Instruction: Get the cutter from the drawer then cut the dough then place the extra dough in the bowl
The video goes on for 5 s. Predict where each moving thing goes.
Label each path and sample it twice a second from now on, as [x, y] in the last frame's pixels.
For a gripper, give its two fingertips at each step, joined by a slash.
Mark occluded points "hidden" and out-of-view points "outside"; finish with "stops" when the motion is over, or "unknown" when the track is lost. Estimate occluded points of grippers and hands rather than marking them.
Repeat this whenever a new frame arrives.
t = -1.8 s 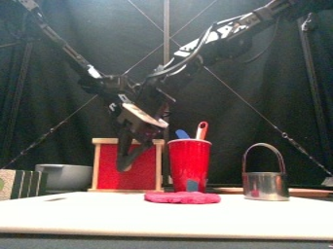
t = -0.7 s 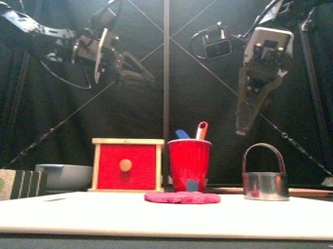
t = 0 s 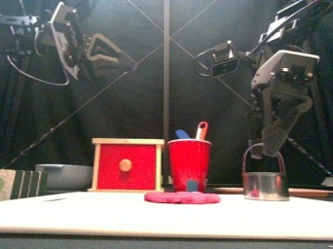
round metal cutter with handle: [266, 176] [267, 176] [221, 155] [185, 158] [182, 160] [182, 163] [182, 166] stops
robot's left gripper: [123, 59]/[122, 53] [112, 65]/[108, 57] [109, 70]/[105, 62] [94, 88]/[89, 81] [88, 94]/[84, 87] [88, 95]/[84, 89] [86, 99]/[82, 92] [87, 100]/[83, 94] [95, 95]/[91, 86] [121, 77]/[113, 61] [133, 84]/[127, 67]
robot's right gripper: [265, 141]/[254, 145] [261, 146]/[253, 149] [223, 123]/[219, 128] [186, 126]/[186, 129] [181, 127]/[181, 130] [184, 132]/[184, 135] [181, 135]/[182, 138] [180, 139]/[181, 143] [177, 99]/[183, 112] [219, 65]/[207, 93] [213, 85]/[196, 107]

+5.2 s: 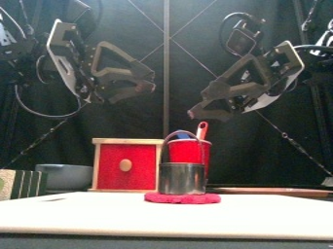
robot's left gripper: [137, 79]/[131, 61] [150, 112]/[145, 100] [154, 125]/[150, 118] [152, 131]/[149, 125] [152, 131]/[150, 125] [153, 136]/[149, 131] [154, 135]/[150, 132] [151, 147]/[148, 146] [149, 149]/[146, 148] [145, 162]/[140, 162] [143, 170]/[138, 171]
robot's right gripper: [210, 89]/[196, 108] [222, 98]/[211, 116] [198, 126]/[197, 137] [204, 116]/[200, 131] [197, 138]/[197, 148] [192, 141]/[192, 148] [194, 148]/[194, 153] [191, 147]/[191, 152] [197, 151]/[196, 155] [204, 163]/[202, 165] [211, 179]/[209, 180]

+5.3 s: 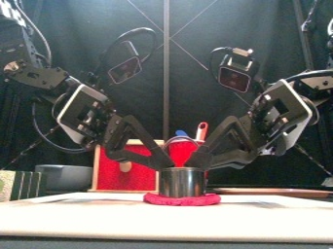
round metal cutter with handle: [182, 172] [181, 172] [181, 173] [181, 174] [181, 174] [181, 175] [181, 175] [185, 173] [187, 171] stops
robot's left gripper: [142, 172]/[137, 173] [140, 176]/[134, 178] [137, 181]/[129, 183] [138, 182]/[129, 184] [137, 183]/[129, 186] [136, 188]/[126, 192] [136, 189]/[127, 192] [143, 182]/[134, 185] [153, 169]/[144, 171] [157, 152]/[150, 151] [156, 122]/[147, 117]
robot's right gripper: [213, 185]/[212, 186] [220, 194]/[218, 195] [225, 198]/[222, 198] [230, 203]/[227, 203] [230, 204]/[227, 203] [234, 208]/[230, 207] [233, 208]/[229, 207] [229, 195]/[225, 195] [231, 181]/[221, 185] [220, 164]/[210, 171] [212, 135]/[203, 147]

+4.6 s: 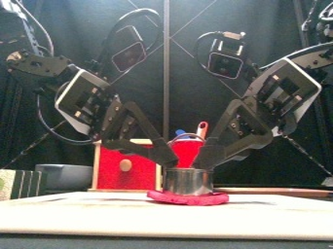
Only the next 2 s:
round metal cutter with handle: [188, 170] [188, 169] [190, 170] [193, 170] [195, 170]
flat pink dough: [188, 198] [188, 198] [191, 198] [193, 198] [195, 199]
robot's left gripper: [156, 146]/[148, 143] [151, 120]/[143, 114] [141, 141]/[135, 139] [140, 168]/[134, 171] [142, 167]/[138, 169]
robot's right gripper: [219, 159]/[209, 168] [209, 127]/[200, 141] [202, 130]/[196, 143] [195, 127]/[190, 143] [204, 135]/[197, 150]

